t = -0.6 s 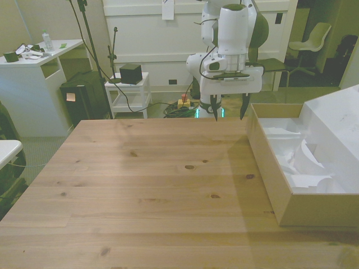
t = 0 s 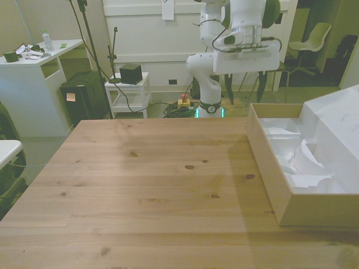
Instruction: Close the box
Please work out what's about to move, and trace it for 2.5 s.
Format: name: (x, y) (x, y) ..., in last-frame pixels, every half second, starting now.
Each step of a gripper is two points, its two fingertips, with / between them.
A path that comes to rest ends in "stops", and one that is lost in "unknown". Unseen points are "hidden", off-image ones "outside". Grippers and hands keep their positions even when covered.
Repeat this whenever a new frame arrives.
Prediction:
cardboard box with hinged lid: (311, 157) (311, 157) (311, 157) (311, 157) (311, 155) (312, 147)
robot gripper: (232, 104)/(258, 103) (309, 66)/(328, 64) (352, 51)/(358, 49) outside outside outside

